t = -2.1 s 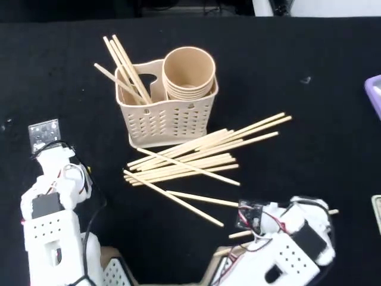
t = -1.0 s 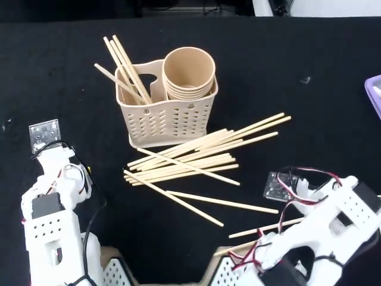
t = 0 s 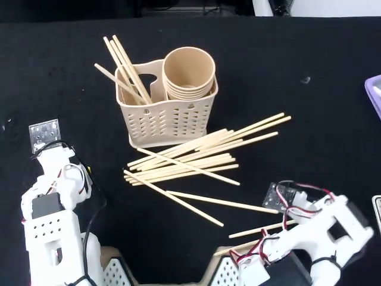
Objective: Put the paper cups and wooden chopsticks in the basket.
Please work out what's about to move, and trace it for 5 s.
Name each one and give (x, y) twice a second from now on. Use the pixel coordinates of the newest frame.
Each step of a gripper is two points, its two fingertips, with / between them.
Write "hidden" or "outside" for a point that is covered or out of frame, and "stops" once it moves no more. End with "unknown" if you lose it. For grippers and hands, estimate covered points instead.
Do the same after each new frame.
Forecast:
wooden chopstick: (283, 224) (280, 229) (276, 233) (272, 224) (268, 206) (268, 205) (270, 201) (273, 197) (281, 159) (300, 70) (276, 37)
wooden chopstick: (268, 240) (270, 238) (272, 236) (274, 231) (275, 226) (275, 223) (277, 214) (279, 205) (285, 161) (299, 65) (277, 32)
wooden chopstick: (188, 166) (188, 166) (188, 166) (184, 178) (179, 195) (179, 194) (179, 192) stops
right gripper: (298, 236)/(307, 216) (302, 235)/(310, 218) (307, 234)/(313, 219) (309, 232)/(315, 220) (307, 231)/(312, 222) (307, 230)/(311, 224) (312, 226)/(316, 220) (316, 223)/(321, 216) (317, 187)/(322, 181) (312, 103)/(319, 99) (272, 50)/(284, 49)

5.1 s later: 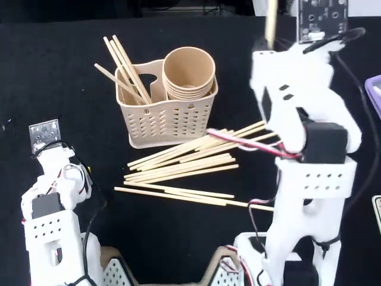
wooden chopstick: (270, 33) (199, 32) (152, 35) (142, 44) (133, 51) (127, 50) (120, 51) (122, 61) (127, 74) stops
wooden chopstick: (271, 29) (198, 29) (151, 32) (140, 40) (132, 47) (126, 47) (119, 47) (124, 69) (132, 96) stops
right gripper: (263, 41)/(276, 40) (192, 37)/(204, 35) (147, 39)/(157, 37) (138, 50)/(147, 48) (131, 60)/(140, 57) (127, 64)/(136, 61) (123, 71)/(132, 68) (124, 72)/(137, 65) (127, 71)/(143, 59) (168, 126)/(186, 114) (178, 156)/(192, 142)

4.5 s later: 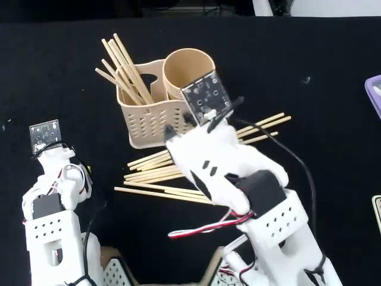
wooden chopstick: (221, 201) (219, 203) (217, 205) (215, 207) (215, 207) (215, 207) (215, 207) (215, 207) (214, 210) (210, 215) (209, 218)
wooden chopstick: (170, 196) (169, 197) (168, 199) (167, 200) (167, 200) (167, 200) (167, 200) (167, 200) (167, 201) (166, 205) (166, 207)
right gripper: (168, 126)/(186, 114) (178, 156)/(192, 142) (187, 185)/(198, 170) (194, 209)/(203, 192) (192, 209)/(201, 194) (191, 209)/(199, 196) (190, 209)/(198, 197) (189, 207)/(197, 196) (188, 210)/(195, 201) (187, 214)/(193, 206) (187, 215)/(192, 209)

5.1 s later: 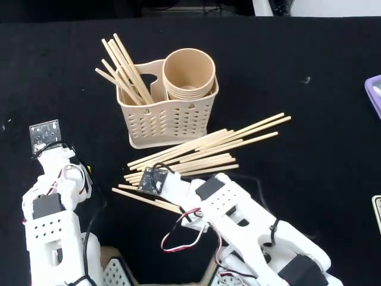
wooden chopstick: (209, 218) (209, 218) (197, 162) (185, 106) (166, 62) (148, 57) (145, 73) (142, 73) stops
wooden chopstick: (166, 207) (166, 208) (168, 141) (170, 73) (161, 26) (141, 27) (135, 51) (134, 67) (133, 73) stops
left gripper: (80, 169)/(87, 168) (80, 169)/(87, 168) (80, 169)/(87, 168) (80, 169)/(87, 168) (80, 169)/(87, 168) (80, 169)/(87, 168) (80, 169)/(87, 168) (80, 169)/(87, 168) (81, 170)/(88, 169) (89, 175)/(97, 175) (118, 194)/(125, 199)
right gripper: (187, 216)/(192, 209) (187, 216)/(192, 209) (179, 158)/(188, 152) (172, 100)/(184, 95) (157, 54)/(171, 49) (140, 50)/(152, 45) (140, 69)/(152, 62) (143, 63)/(159, 53) (187, 96)/(200, 89) (244, 146)/(252, 145) (243, 156)/(251, 154)

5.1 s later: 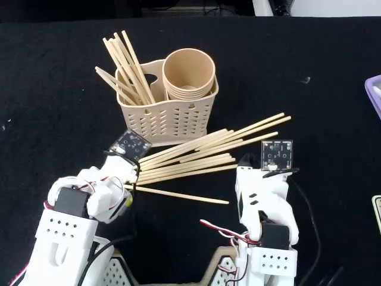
left gripper: (121, 197)/(129, 203) (133, 200)/(143, 210) (149, 187)/(166, 201) (149, 182)/(168, 196) (148, 180)/(166, 195) (147, 179)/(165, 194) (146, 179)/(164, 193) (147, 174)/(160, 187) (147, 171)/(162, 183) (146, 170)/(164, 186) (149, 174)/(166, 190)

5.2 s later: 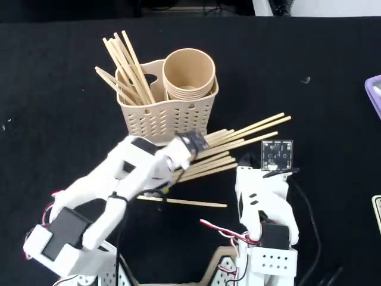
wooden chopstick: (173, 201) (173, 205) (173, 205) (173, 204) (173, 204) (165, 197) (164, 197) (158, 165) (154, 117) (97, 47) (111, 44)
wooden chopstick: (185, 179) (182, 181) (181, 188) (181, 194) (182, 194) (179, 189) (176, 187) (169, 156) (160, 110) (98, 38) (111, 35)
wooden chopstick: (183, 175) (181, 179) (181, 184) (180, 187) (180, 185) (178, 182) stops
wooden chopstick: (179, 172) (180, 178) (180, 179) (180, 180) (180, 180) (178, 176) stops
left gripper: (150, 177)/(167, 192) (153, 184)/(167, 197) (153, 189)/(165, 203) (154, 195)/(163, 209) (157, 198)/(168, 213) (158, 196)/(163, 201) (154, 195)/(160, 201) (145, 165)/(151, 171) (136, 130)/(143, 134) (97, 69)/(106, 69) (111, 55)/(120, 53)
right gripper: (243, 156)/(251, 154) (241, 158)/(248, 156) (241, 158)/(248, 156) (241, 158)/(248, 156) (241, 158)/(248, 156) (241, 158)/(248, 156) (241, 158)/(248, 156) (259, 155)/(266, 153) stops

